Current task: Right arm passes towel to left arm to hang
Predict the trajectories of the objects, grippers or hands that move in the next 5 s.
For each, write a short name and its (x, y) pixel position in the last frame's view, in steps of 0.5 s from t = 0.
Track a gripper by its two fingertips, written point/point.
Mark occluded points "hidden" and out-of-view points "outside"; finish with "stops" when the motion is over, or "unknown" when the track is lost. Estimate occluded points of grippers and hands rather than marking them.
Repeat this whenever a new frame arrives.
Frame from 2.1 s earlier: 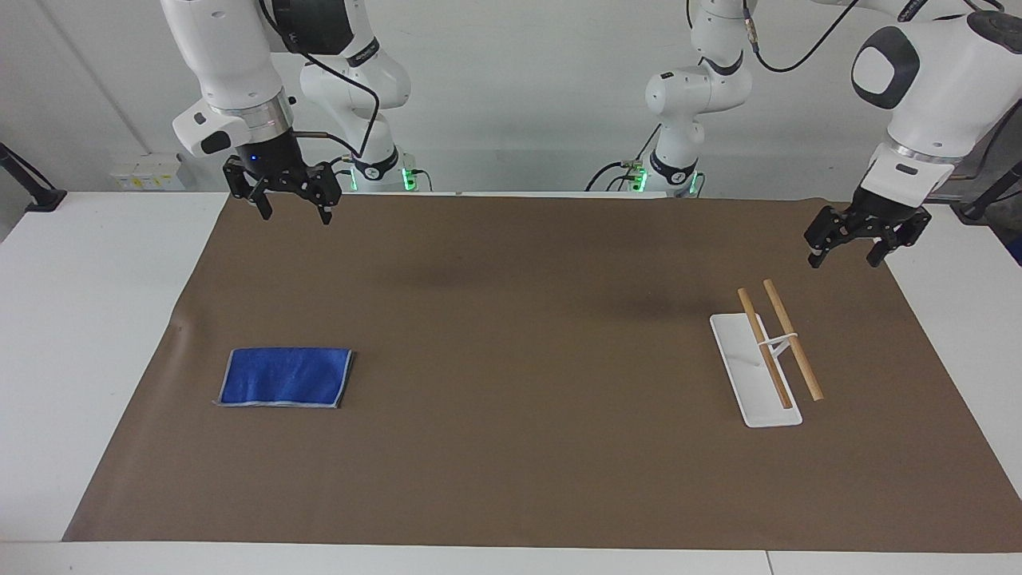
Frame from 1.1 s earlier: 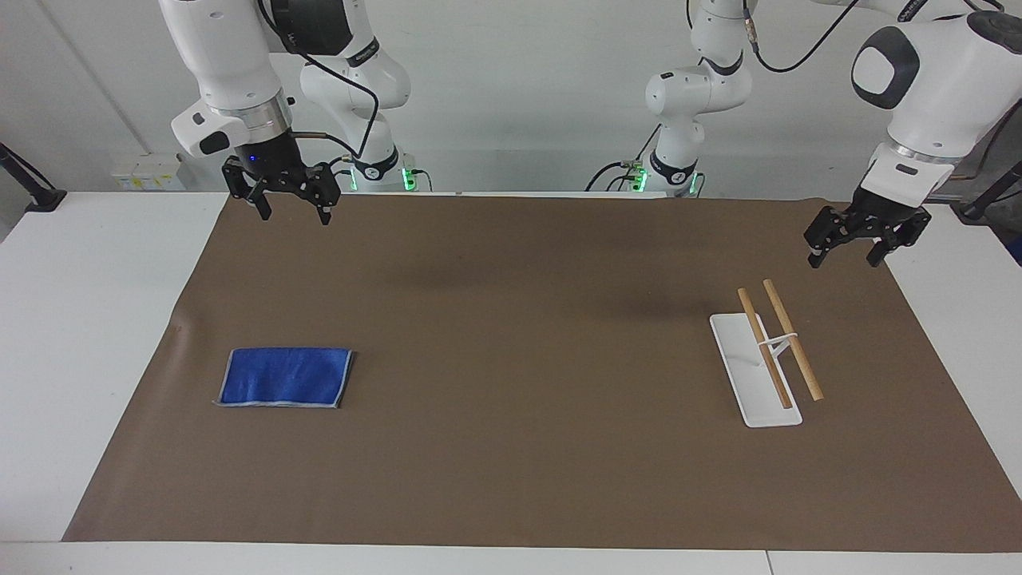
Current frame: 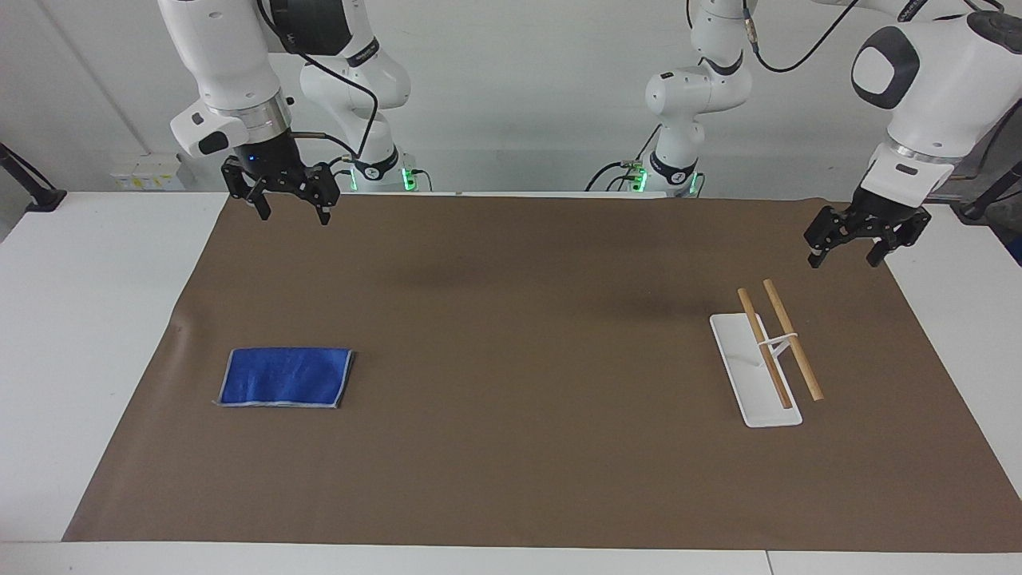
robot's right gripper: (269, 216)/(324, 221) (269, 217)/(324, 222) (267, 221)/(322, 226) (247, 262)/(299, 268) (243, 309)/(292, 314) (250, 347)/(297, 350) (261, 368)/(306, 371) stops

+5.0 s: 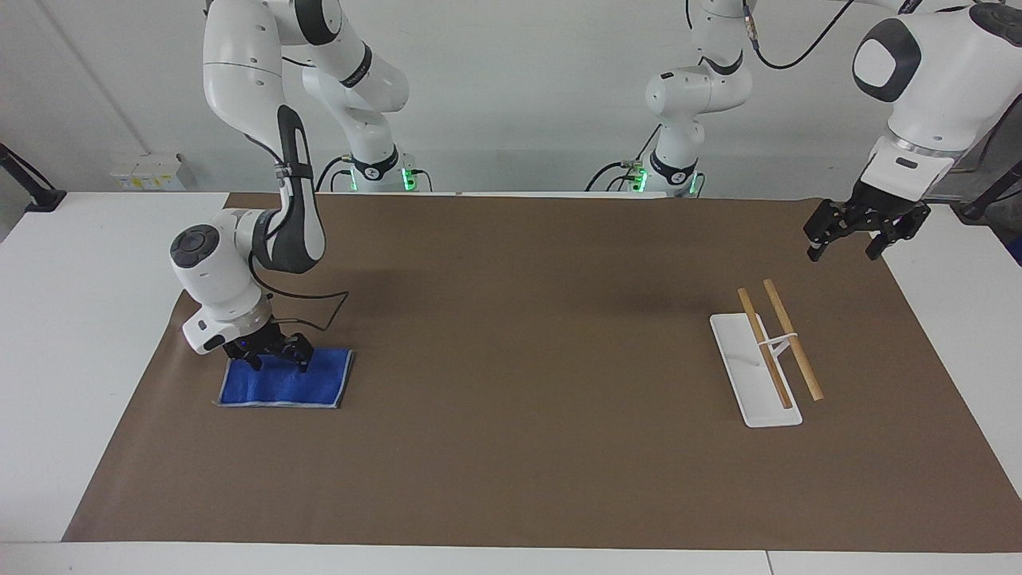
blue towel: (286, 377) (286, 379) (288, 382) (319, 376) (405, 345) (486, 311) (535, 289) (554, 278) stops
robot's left gripper: (816, 257)/(870, 255) (816, 257)/(870, 255) (816, 257)/(870, 255) (816, 257)/(870, 255) (816, 257)/(870, 255) (816, 257)/(870, 255) (816, 257)/(870, 255) (810, 255)/(864, 254) (797, 254)/(837, 250) (760, 291)/(762, 278) (633, 312)/(629, 295)
robot's right gripper: (260, 368)/(304, 369) (269, 373)/(295, 374) (278, 374)/(281, 374) (299, 358)/(303, 358) (391, 328)/(395, 328) (472, 294)/(475, 293) (516, 273)/(519, 272) (542, 258)/(545, 256) (551, 252)/(554, 251) stops

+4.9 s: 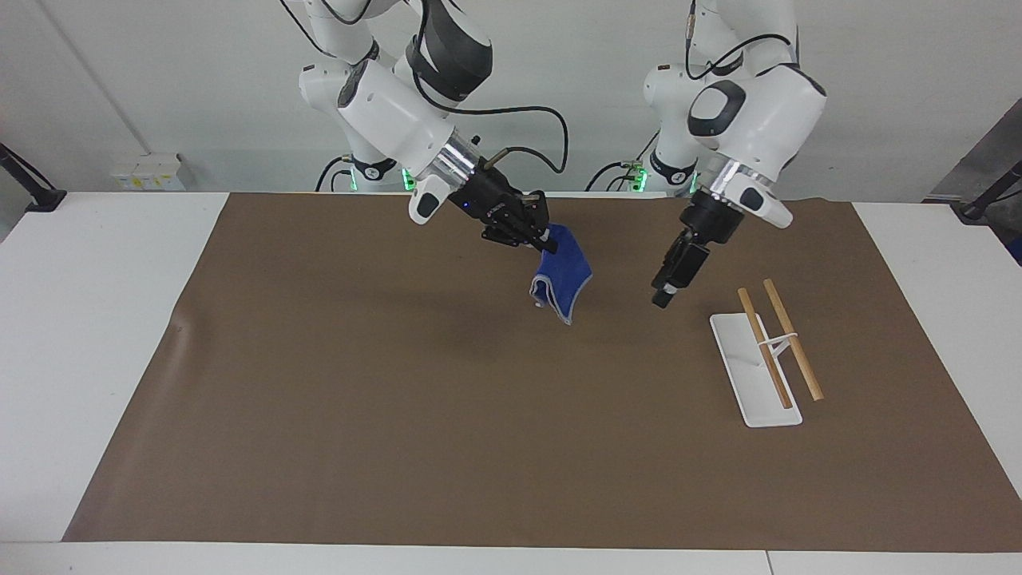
blue towel: (560, 273) (560, 273) (560, 273) (559, 273) (559, 273) (557, 273) (556, 275) (562, 282) (629, 318) (698, 340) (767, 351)
robot's left gripper: (658, 305)/(655, 289) (611, 318)/(602, 297) (597, 313)/(586, 289) (591, 307)/(589, 282) (593, 293)/(585, 268) (585, 289)/(577, 263) (581, 288)/(578, 278) (581, 285)/(581, 285) (639, 307)/(639, 307) (745, 332)/(745, 332) (810, 338)/(809, 337)
robot's right gripper: (551, 251)/(554, 250) (551, 251)/(554, 250) (551, 252)/(554, 250) (551, 251)/(554, 250) (551, 251)/(554, 250) (550, 252)/(553, 250) (549, 252)/(552, 251) (549, 252)/(552, 251) (528, 258)/(554, 247) (441, 265)/(488, 254) (396, 273)/(447, 268)

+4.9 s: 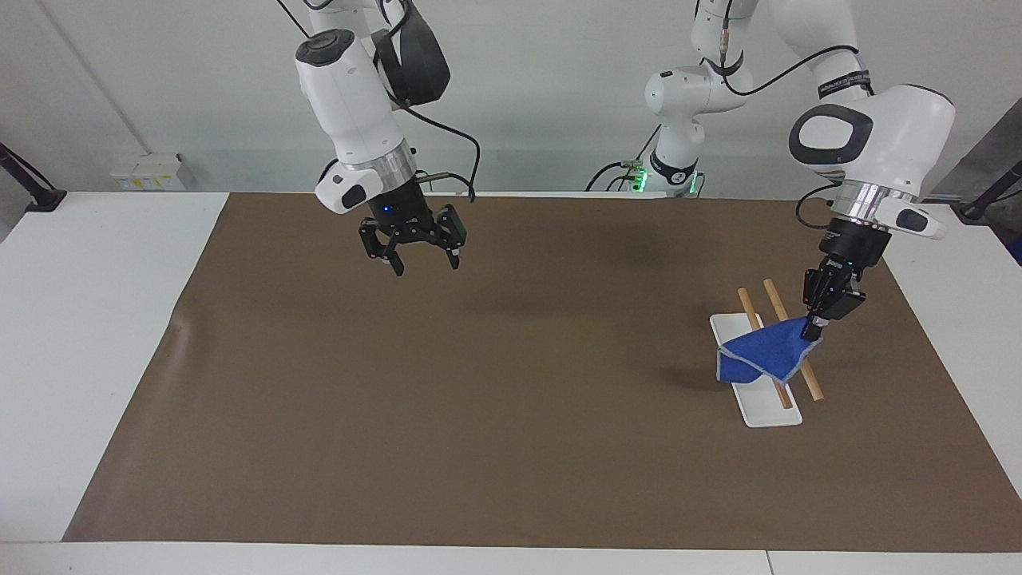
blue towel: (766, 351) (772, 351) (816, 355) (824, 361) (798, 372) (790, 378) (783, 386) stops
robot's left gripper: (809, 338)/(809, 337) (822, 338)/(821, 337) (880, 334)/(879, 334) (901, 340)/(900, 340) (867, 344)/(866, 344) (846, 346)/(846, 346) (841, 348)/(830, 339) (834, 344)/(824, 329) (893, 292)/(904, 275) (862, 271)/(886, 257) (789, 270)/(822, 261)
robot's right gripper: (403, 272)/(454, 266) (359, 271)/(412, 269) (300, 237)/(355, 240) (287, 233)/(341, 237) (279, 228)/(333, 234) (272, 229)/(326, 234) stops

